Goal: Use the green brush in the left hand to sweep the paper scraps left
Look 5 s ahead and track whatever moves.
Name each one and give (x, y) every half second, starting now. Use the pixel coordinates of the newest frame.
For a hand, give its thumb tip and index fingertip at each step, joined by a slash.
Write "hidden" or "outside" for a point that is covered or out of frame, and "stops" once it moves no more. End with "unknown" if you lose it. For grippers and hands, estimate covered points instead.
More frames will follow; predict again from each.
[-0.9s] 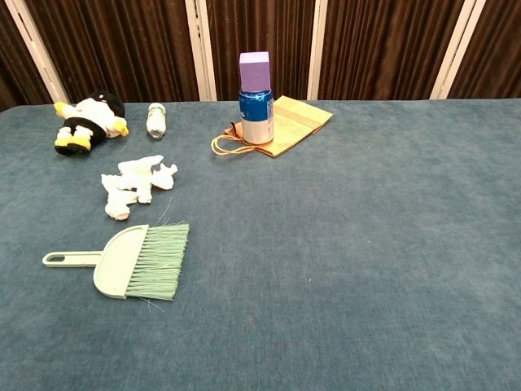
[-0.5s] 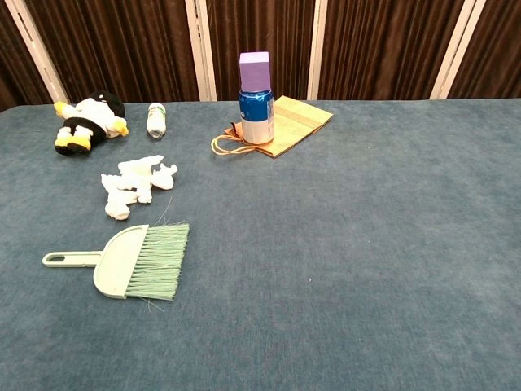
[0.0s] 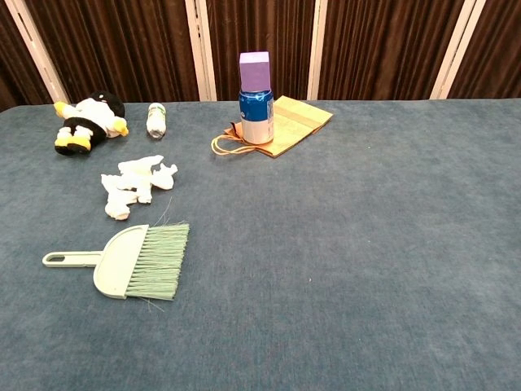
green hand brush: (132, 261) (132, 261) (132, 261) (129, 262) (155, 192) (186, 171) (143, 179) (0, 152) (104, 144) (123, 184) (50, 164)
folded white paper scrap: (140, 167) (140, 167) (140, 167) (140, 167) (140, 167) (140, 167) (133, 164) (118, 175) (117, 180) (113, 173) (102, 172)
long crumpled white paper scrap: (129, 185) (129, 185) (129, 185) (129, 185) (129, 185) (129, 185) (119, 185) (62, 175) (51, 182) (50, 183) hidden
crumpled white paper scrap: (119, 204) (119, 204) (119, 204) (119, 204) (119, 204) (119, 204) (118, 204) (63, 203) stops
small white paper wad: (164, 177) (164, 177) (164, 177) (164, 177) hidden (164, 177) hidden (90, 222) (90, 222) (89, 222) (83, 219)
left robot hand with orange fingertips: outside (29, 261)/(46, 233) (68, 268)/(81, 246) (69, 263)/(78, 252) (89, 173)/(98, 164) (133, 147)/(138, 138) (90, 163)/(95, 155) outside (42, 126)/(50, 116) (68, 164)/(73, 154) (0, 160)/(2, 150)

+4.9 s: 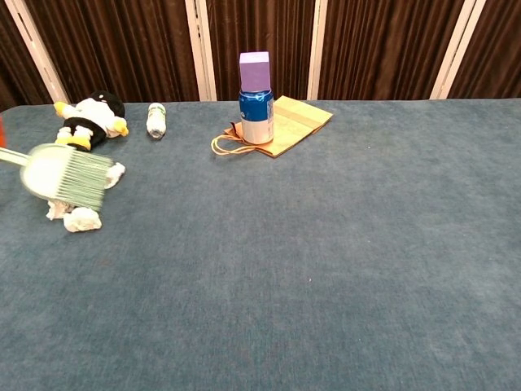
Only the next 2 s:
green hand brush: (57, 174) (20, 122) (33, 169) (35, 195) (0, 147)
folded white paper scrap: (107, 173) (82, 165) stops
crumpled white paper scrap: (62, 204) (56, 198) hidden hidden (50, 196)
small white paper wad: (82, 220) (86, 214) (86, 214) (80, 213) (56, 208)

